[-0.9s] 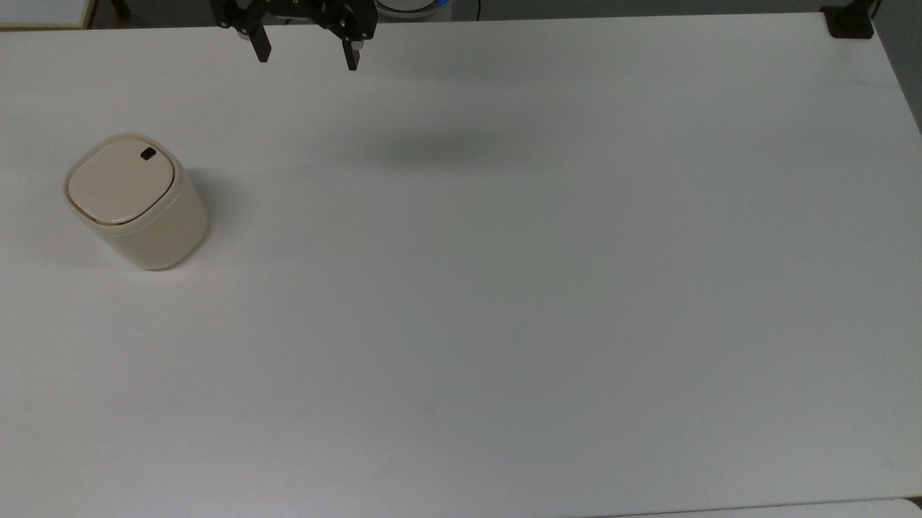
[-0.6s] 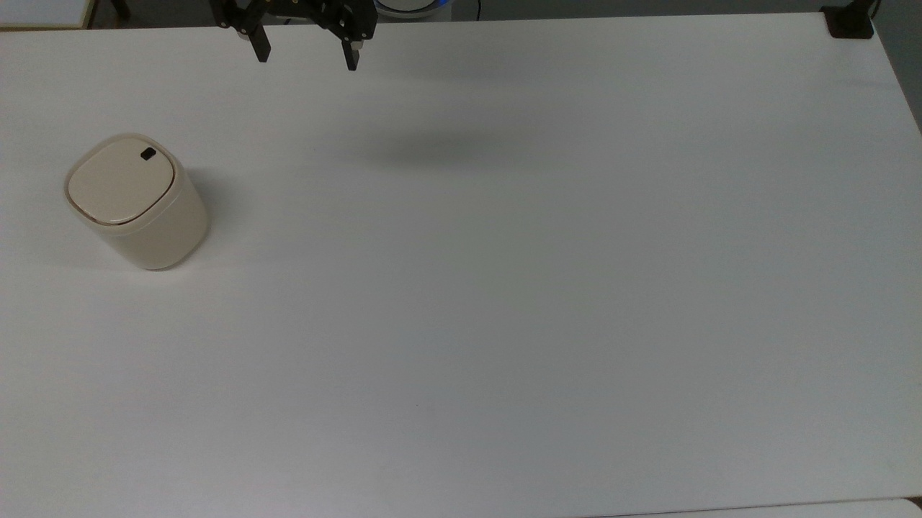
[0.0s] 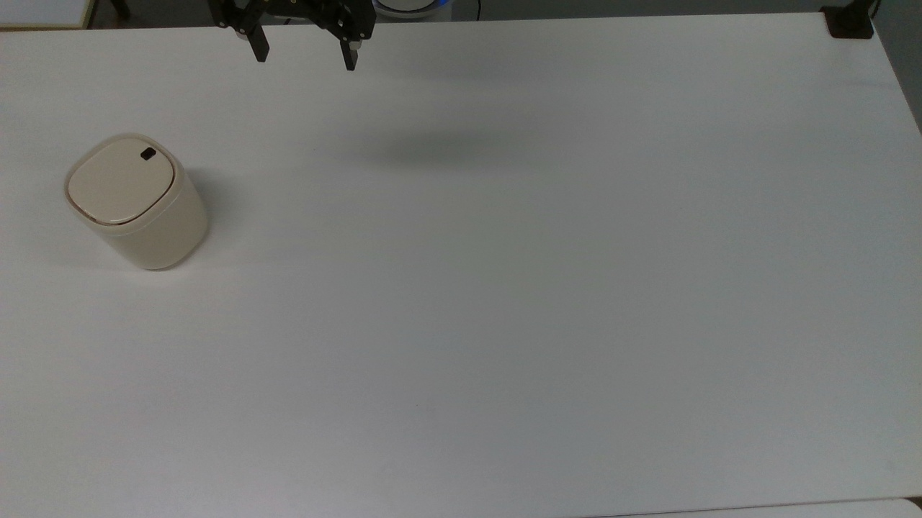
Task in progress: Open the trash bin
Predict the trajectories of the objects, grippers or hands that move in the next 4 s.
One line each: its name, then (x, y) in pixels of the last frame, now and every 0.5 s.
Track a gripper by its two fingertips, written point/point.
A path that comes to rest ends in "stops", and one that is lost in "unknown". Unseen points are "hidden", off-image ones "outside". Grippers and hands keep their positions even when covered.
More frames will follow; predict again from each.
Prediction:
gripper: (266, 59)/(348, 66) (281, 66)/(337, 71) (262, 79)/(282, 82) (155, 124)/(164, 128) (126, 162)/(133, 167) (136, 164)/(144, 168) (133, 163)/(142, 168) (156, 143)/(193, 160) (285, 89)/(362, 97)

